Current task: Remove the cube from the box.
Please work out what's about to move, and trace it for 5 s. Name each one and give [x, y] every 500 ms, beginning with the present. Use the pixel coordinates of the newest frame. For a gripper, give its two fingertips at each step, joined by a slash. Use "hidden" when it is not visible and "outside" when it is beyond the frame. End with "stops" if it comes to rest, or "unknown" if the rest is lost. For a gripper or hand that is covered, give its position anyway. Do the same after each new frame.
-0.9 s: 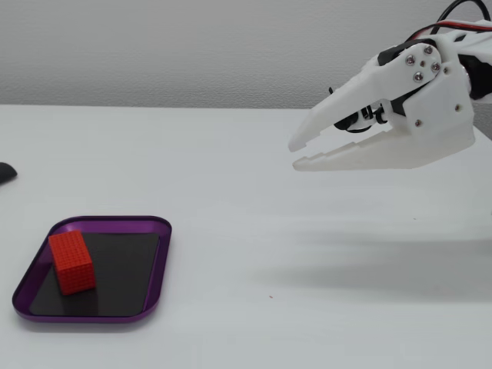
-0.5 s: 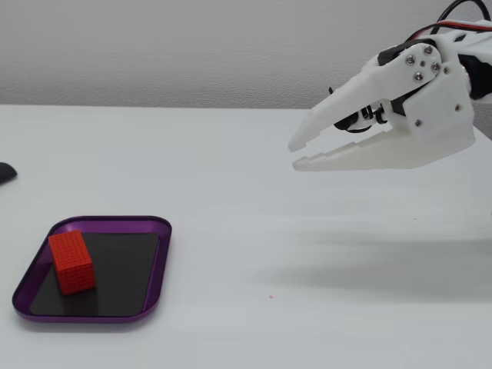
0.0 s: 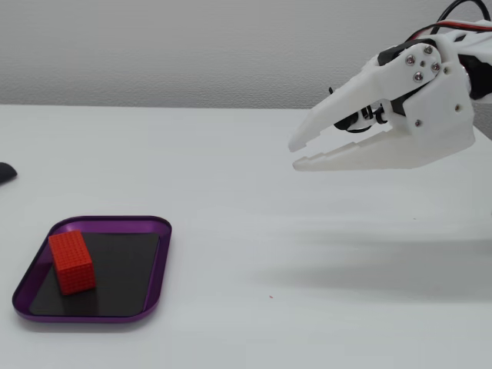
red block: [72, 262] [72, 262] [72, 262] [72, 262] [72, 262] [72, 262] [89, 256] [138, 224] [197, 201] [257, 246] [257, 256]
white robot gripper: [291, 149]/[294, 165] [285, 105]/[287, 120] [151, 155]/[193, 177] [17, 204]/[98, 234] [18, 217]/[103, 241] [36, 258]/[117, 276] [61, 267]/[112, 277] [113, 235]/[156, 247] [172, 210]/[212, 223] [233, 257]/[274, 261] [228, 169]/[265, 195]

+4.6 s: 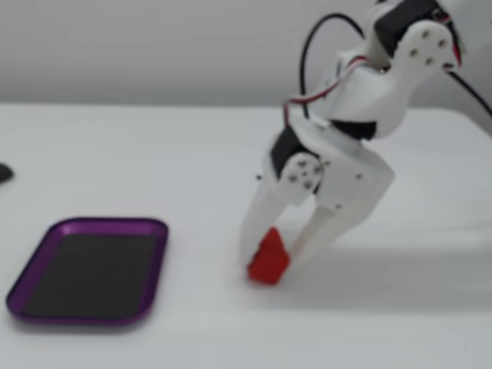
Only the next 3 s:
red block: [269, 255] [254, 256] [239, 256] stops
white robot gripper: [245, 266]/[286, 268] [224, 145]/[260, 177] [203, 24]/[234, 86] [239, 62]/[274, 135] [265, 102]/[294, 165] [286, 139]/[294, 164] [291, 147]/[294, 163]

